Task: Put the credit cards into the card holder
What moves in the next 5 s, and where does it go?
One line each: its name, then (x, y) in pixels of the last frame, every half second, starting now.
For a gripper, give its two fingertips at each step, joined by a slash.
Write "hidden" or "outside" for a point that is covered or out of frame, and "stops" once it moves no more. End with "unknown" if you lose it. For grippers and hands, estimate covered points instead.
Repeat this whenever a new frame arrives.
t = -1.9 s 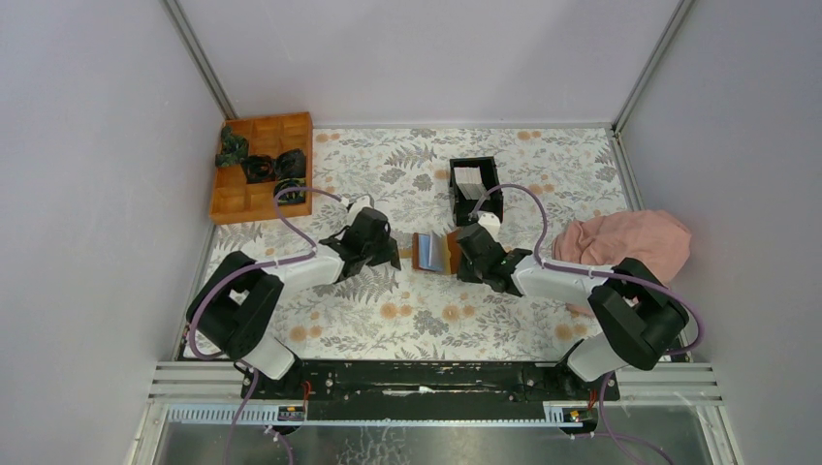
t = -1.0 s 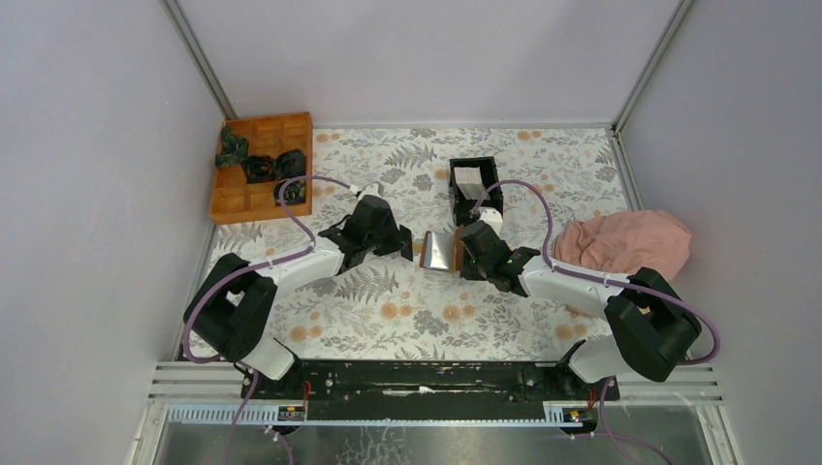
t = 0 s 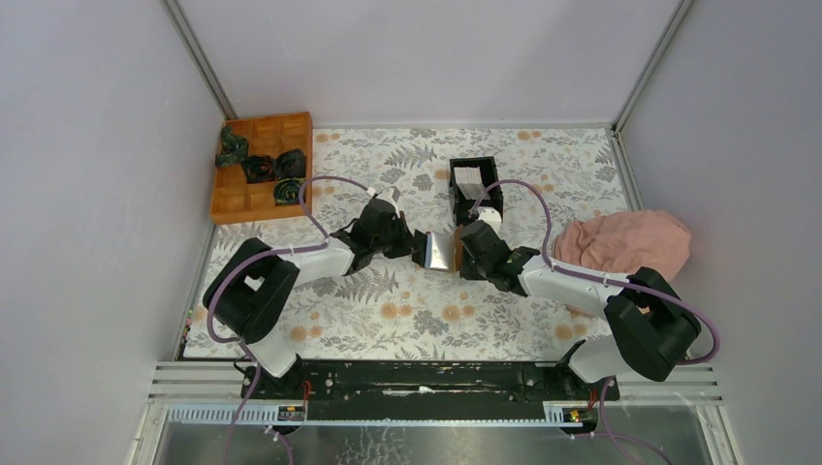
black credit card: (419, 248) (420, 249) (421, 249) (420, 248) (418, 247) (419, 247) (421, 249) (424, 250) (426, 249) (432, 252) (438, 256)
robot's left gripper: (420, 244)/(420, 244) (422, 244)/(422, 244) (423, 246)/(423, 246) (426, 247)/(426, 247) (418, 241)/(418, 241) (418, 245)/(418, 245) (422, 246)/(422, 246) (425, 245)/(425, 245) (430, 246)/(430, 246) (439, 248)/(439, 248) (443, 254)/(443, 254)

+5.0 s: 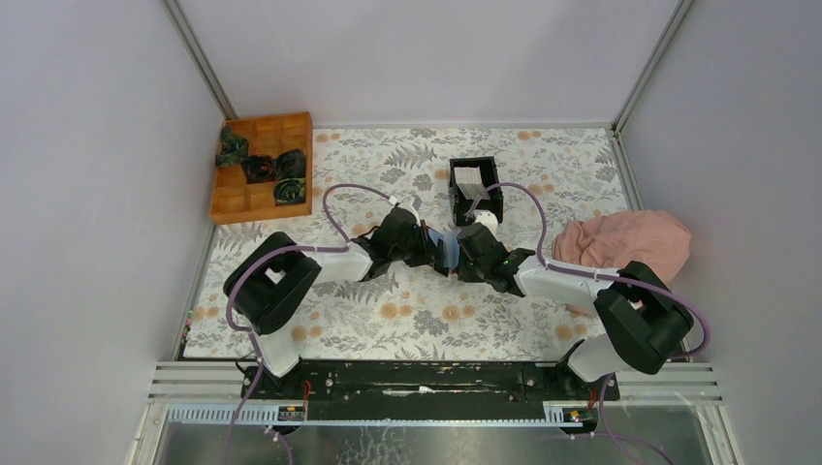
brown card holder with blue sleeves: (443, 250) (444, 250) (444, 249) (444, 249) (444, 248) (444, 247) (444, 244) (444, 240) (446, 237) (452, 236) (457, 235)
black credit card: (438, 256) (437, 254) (437, 252) (439, 251) (440, 250) (440, 250) (440, 250) (440, 248) (441, 246) (448, 242) (454, 239)
robot's left gripper: (443, 254)/(443, 254) (442, 249)/(442, 249) (442, 248)/(442, 248) (444, 246)/(444, 246) (444, 246)/(444, 246) (444, 247)/(444, 247) (444, 247)/(444, 247) (443, 246)/(443, 246) (443, 240)/(443, 240) (450, 232)/(450, 232) (453, 235)/(453, 235)
robot's right gripper: (459, 270)/(463, 270) (466, 272)/(481, 271) (464, 263)/(481, 261) (458, 268)/(479, 262) (459, 270)/(479, 262) (457, 259)/(475, 252) (463, 255)/(472, 252) (461, 249)/(466, 248) (463, 248)/(463, 248) (467, 254)/(467, 254) (468, 249)/(482, 250)

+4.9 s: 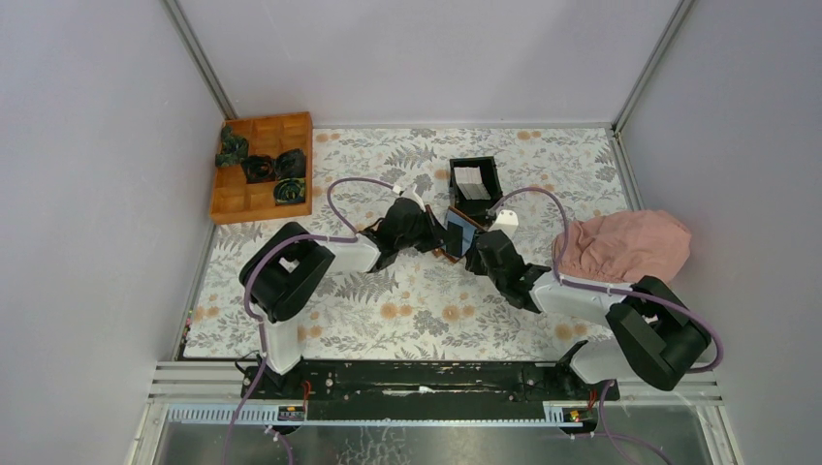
brown card holder with blue sleeves: (457, 235) (457, 237) (457, 238) (456, 236) (449, 232) (442, 237) (434, 254) (440, 259) stops
black credit card: (453, 239) (454, 238) (455, 237) (452, 237) (445, 238) (432, 242) (427, 248) (425, 254) (430, 258) stops
robot's left gripper: (453, 234)/(453, 234) (453, 235)/(453, 235) (453, 232)/(453, 232) (451, 232)/(451, 232) (443, 236)/(443, 236) (431, 236)/(431, 236) (424, 246)/(424, 246) (423, 252)/(423, 252) (433, 254)/(433, 254) stops
robot's right gripper: (468, 252)/(477, 253) (477, 243)/(493, 244) (470, 233)/(486, 231) (467, 225)/(484, 219) (466, 225)/(466, 225) (462, 241)/(462, 241) (456, 262)/(456, 262) (462, 269)/(462, 269) stops

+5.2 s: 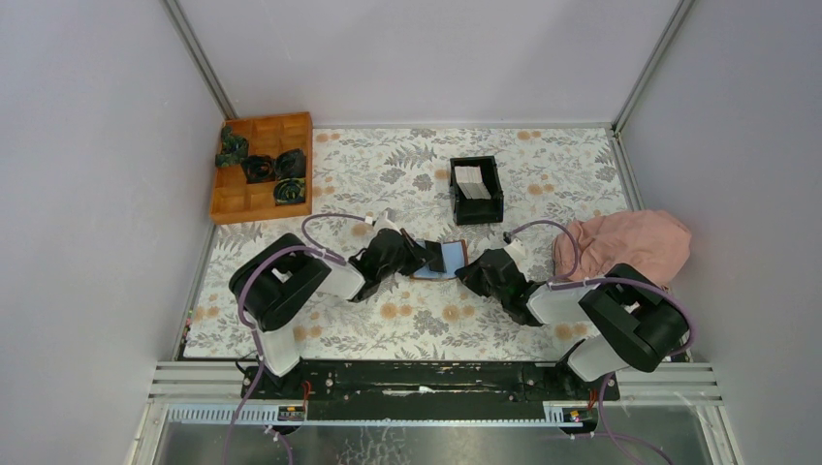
black credit card: (434, 257) (434, 256) (435, 259) (437, 259) (440, 259) (445, 259) (451, 261) (451, 261) (451, 258) stops
robot's right gripper: (458, 272)/(458, 272) (458, 271)/(458, 271) (459, 271)/(459, 271) (459, 271)/(459, 271) (458, 270)/(458, 270) (459, 268)/(469, 274) (476, 269)/(486, 273) (476, 254)/(476, 254) (474, 255)/(474, 255) (470, 252)/(470, 252) (465, 249)/(465, 249)

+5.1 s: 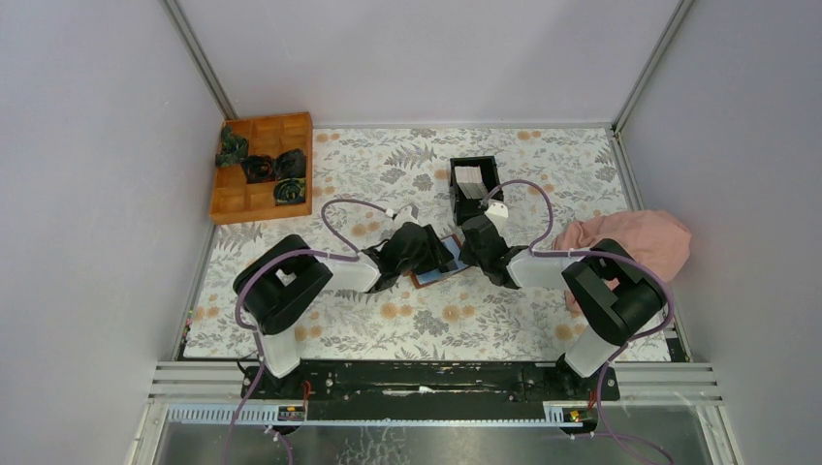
robot's left gripper: (436, 259)/(450, 254) (432, 260)/(449, 255) (433, 260)/(451, 257) (435, 262)/(453, 260) (439, 264)/(456, 262) (440, 263)/(456, 261) (434, 271)/(452, 269) (425, 271)/(435, 271) (421, 273)/(421, 273) (429, 270)/(429, 270) (435, 267)/(435, 267)

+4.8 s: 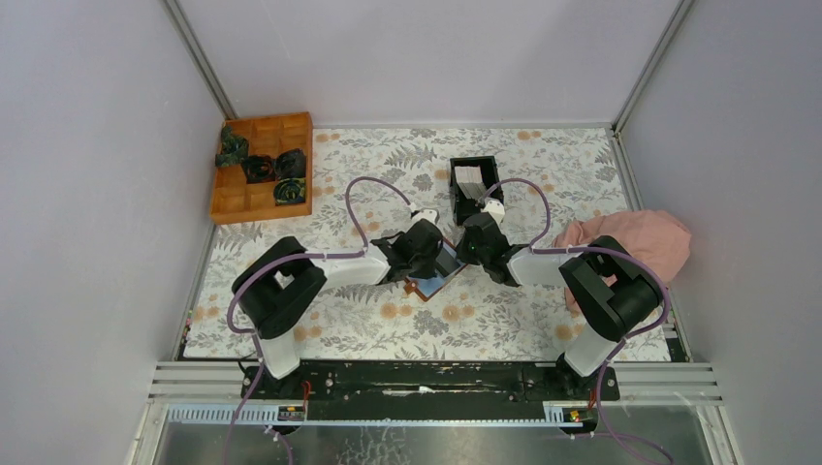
black credit card: (444, 261) (447, 260) (448, 258) (448, 259) (453, 262) (459, 265) stops
robot's left gripper: (433, 268)/(433, 268) (437, 266)/(437, 266) (437, 264)/(437, 264) (428, 264)/(429, 264) (435, 262)/(437, 262) (440, 259)/(442, 259) (432, 242)/(440, 243) (405, 223)/(438, 224) (394, 214)/(422, 210) stops
robot's right gripper: (458, 248)/(458, 248) (458, 249)/(458, 249) (458, 249)/(458, 249) (460, 251)/(460, 251) (466, 258)/(466, 258) (472, 265)/(472, 265) (482, 262)/(490, 263) (468, 201)/(504, 204) (466, 161)/(500, 162) (470, 174)/(493, 175) (471, 173)/(483, 174)

